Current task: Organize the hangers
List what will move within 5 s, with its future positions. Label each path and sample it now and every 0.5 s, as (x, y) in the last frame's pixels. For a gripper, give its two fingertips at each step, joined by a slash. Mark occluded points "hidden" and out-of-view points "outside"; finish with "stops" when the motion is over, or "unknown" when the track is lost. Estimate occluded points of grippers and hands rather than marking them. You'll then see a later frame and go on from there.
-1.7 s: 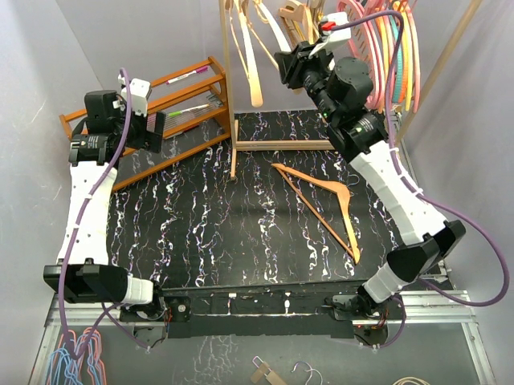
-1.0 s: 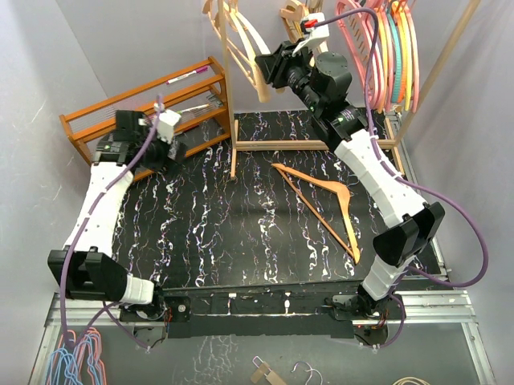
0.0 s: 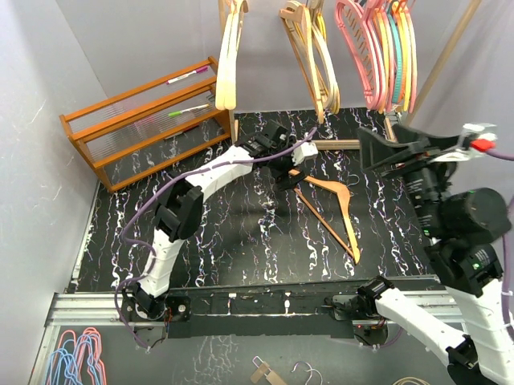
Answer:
orange wooden hanger: (325, 205) (327, 202) (328, 201) (328, 201) (328, 201) (328, 201) (328, 201) (328, 201) (328, 201) (326, 208) (324, 216)
left gripper: (304, 176)/(282, 188) (308, 183)/(289, 192) (307, 194)/(285, 201) (311, 193)/(291, 198) (309, 198)/(289, 199) (296, 213)/(275, 209) (279, 220)/(258, 215) (255, 210)/(235, 217) (231, 201)/(213, 218) (226, 197)/(207, 217) (232, 195)/(212, 215)
right gripper: (359, 128)/(394, 126) (355, 142)/(390, 138) (353, 155)/(386, 150) (359, 167)/(390, 161) (361, 174)/(389, 169) (355, 170)/(382, 173) (346, 166)/(369, 172) (329, 158)/(347, 166) (312, 150)/(324, 159) (294, 164)/(308, 162) (285, 181)/(300, 169)

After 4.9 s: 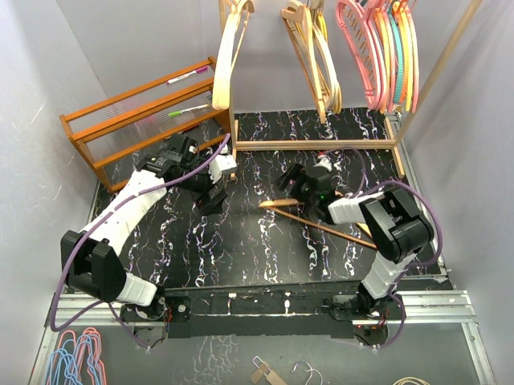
orange wooden hanger: (324, 216) (326, 218) (328, 219) (307, 229) (253, 211) (240, 206) (229, 205) (220, 215) (220, 215) (220, 216) (217, 220)
left gripper: (226, 195)/(207, 215) (267, 197)/(245, 215) (310, 210)/(285, 226) (282, 214)/(267, 225) (221, 198)/(211, 206) (205, 191)/(197, 200) (192, 183)/(186, 194) (197, 186)/(183, 204) (208, 211)/(186, 229) (192, 204)/(174, 224) (185, 207)/(169, 222)
right gripper: (279, 184)/(296, 168) (322, 162)/(326, 177) (344, 163)/(341, 187) (348, 167)/(344, 192) (315, 184)/(318, 206) (292, 197)/(298, 211) (272, 206)/(281, 215) (265, 205)/(274, 215) (270, 201)/(268, 212) (269, 203)/(269, 214) (261, 209)/(260, 220)

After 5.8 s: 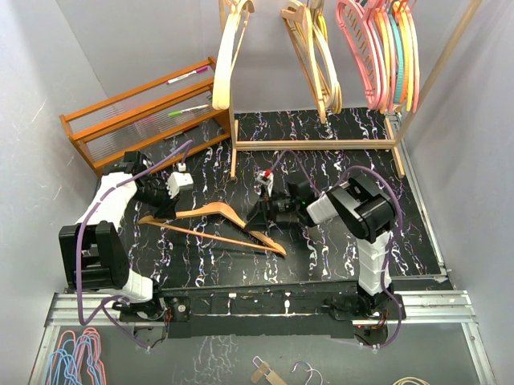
orange wooden hanger: (214, 226) (213, 225) (212, 224) (212, 224) (226, 223) (246, 217) (241, 213) (227, 211) (208, 213) (210, 219) (215, 213)
left gripper: (173, 213)/(161, 218) (172, 212)/(160, 218) (172, 211)/(160, 217) (173, 211)/(161, 216) (178, 203)/(167, 216) (188, 194)/(182, 213) (197, 202)/(191, 208) (187, 207)/(180, 214) (165, 213)/(159, 220) (165, 212)/(159, 219) (167, 205)/(163, 217)
right gripper: (247, 218)/(246, 230) (246, 220)/(244, 231) (244, 220)/(243, 230) (242, 220)/(242, 231) (253, 222)/(251, 232) (272, 222)/(267, 230) (275, 220)/(268, 229) (270, 218)/(269, 228) (264, 222)/(269, 234) (267, 233)/(265, 242) (270, 232)/(266, 241)

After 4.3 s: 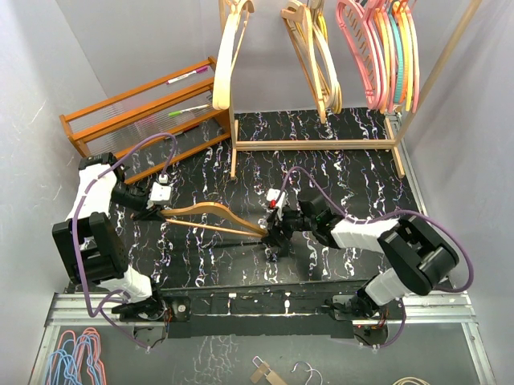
orange wooden hanger: (210, 219) (210, 220) (225, 200) (252, 194) (274, 187) (276, 186) (270, 189) (264, 187) (260, 182) (257, 177) (255, 176)
left gripper: (165, 213)/(159, 220) (165, 212)/(160, 219) (169, 193)/(170, 212) (158, 163)/(165, 185) (149, 139)/(161, 165) (182, 158)/(191, 178) (235, 177)/(237, 192) (244, 178)/(243, 192) (243, 170)/(238, 180) (237, 164)/(231, 174) (232, 162)/(227, 172)
right gripper: (267, 232)/(265, 241) (267, 234)/(265, 244) (275, 227)/(268, 235) (293, 222)/(286, 229) (310, 214)/(301, 221) (312, 211)/(303, 217) (306, 216)/(297, 221) (295, 219)/(287, 227) (279, 224)/(272, 238) (300, 209)/(281, 222) (304, 187)/(287, 191)

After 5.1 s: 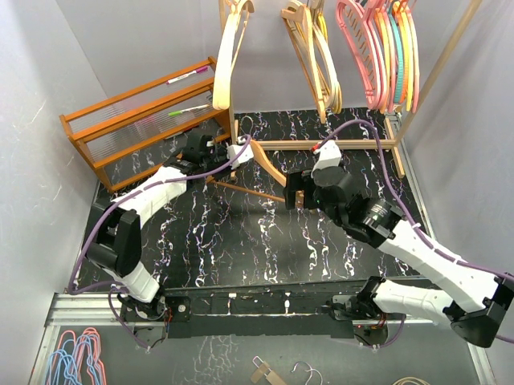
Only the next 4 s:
orange wooden hanger: (255, 176) (262, 181) (273, 176) (293, 140) (292, 74) (285, 58) (287, 52) (281, 58) (282, 58)
left gripper: (231, 161)/(226, 172) (233, 158)/(230, 170) (231, 150)/(233, 168) (193, 166)/(185, 189) (184, 168)/(175, 197) (186, 172)/(176, 200) (188, 173)/(177, 202) (187, 171)/(177, 201) (181, 164)/(176, 195)
right gripper: (303, 181)/(288, 183) (288, 185)/(279, 193) (297, 183)/(289, 191) (314, 155)/(306, 160) (307, 95)/(298, 98) (285, 71)/(276, 75) (286, 63)/(276, 66) (285, 59)/(269, 60) (318, 144)/(302, 154)

